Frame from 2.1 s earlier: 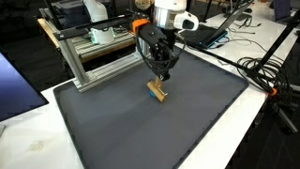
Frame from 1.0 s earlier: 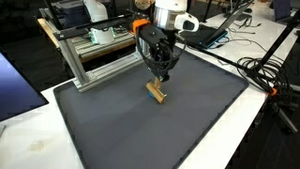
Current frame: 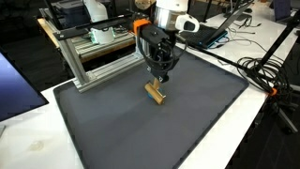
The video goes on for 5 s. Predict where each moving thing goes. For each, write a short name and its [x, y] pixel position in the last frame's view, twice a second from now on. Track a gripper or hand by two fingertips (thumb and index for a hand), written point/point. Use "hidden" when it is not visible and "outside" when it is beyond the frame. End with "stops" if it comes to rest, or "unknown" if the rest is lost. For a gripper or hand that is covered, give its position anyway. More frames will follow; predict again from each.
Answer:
wooden roller with handle: [155, 90] [155, 90] [156, 90] [157, 89] [159, 88] [160, 87] [161, 86] [162, 85] [162, 84] [163, 78] [166, 68]
gripper: [161, 77]/[155, 71] [161, 77]/[155, 71] [163, 76]/[156, 71] [166, 74]/[158, 69] [167, 73]/[159, 69] [168, 72]/[159, 68] [168, 71]/[160, 67] [169, 70]/[160, 66] [165, 71]/[157, 66] [161, 65]/[155, 61] [164, 46]/[160, 41]

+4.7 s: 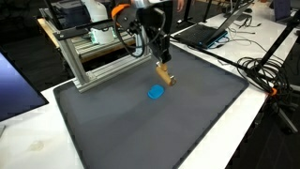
wooden roller with handle: [165, 73] [168, 64] [163, 66] [158, 69] [158, 75] [158, 80] [159, 83] [159, 85] stops
gripper: [163, 57]/[157, 51] [164, 43]/[162, 37] [159, 42]/[162, 37] [158, 46]/[162, 42] [157, 54]/[162, 49] [157, 64]/[162, 60] [156, 67]/[163, 63] [157, 70]/[164, 66] stops

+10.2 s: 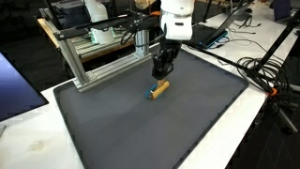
wooden roller with handle: [160, 87] [160, 87] [161, 88] [161, 87] [160, 86] [158, 85] [155, 84] [155, 84] [155, 84] [155, 84] [161, 88]

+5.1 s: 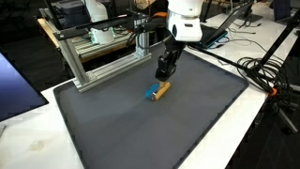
wooden roller with handle: [162, 88] [163, 89] [160, 87] [153, 83] [145, 81] [137, 76] [134, 58] [133, 42] [132, 35] [132, 36] [132, 39]
human hand on the right: outside outside [260, 11]/[255, 14] [255, 17]/[250, 20] [258, 16]/[254, 20] [267, 11]/[263, 16] [266, 17]/[262, 20] [278, 18]/[275, 21] outside outside outside
gripper: [163, 76]/[169, 70] [164, 76]/[170, 71] [162, 75]/[167, 70] [155, 72]/[161, 67] [149, 71]/[155, 66] [137, 65]/[144, 61] [130, 42]/[138, 39] [127, 21]/[136, 19] [126, 13]/[134, 12] [126, 15]/[134, 14] [127, 19]/[135, 17]

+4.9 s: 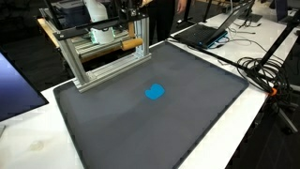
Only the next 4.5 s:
gripper: [127, 19]/[134, 17] [126, 18]/[134, 17] [124, 18]/[131, 16] [122, 17]/[129, 15] [116, 16]/[131, 13] [116, 14]/[132, 12] [117, 10]/[133, 8] outside outside outside

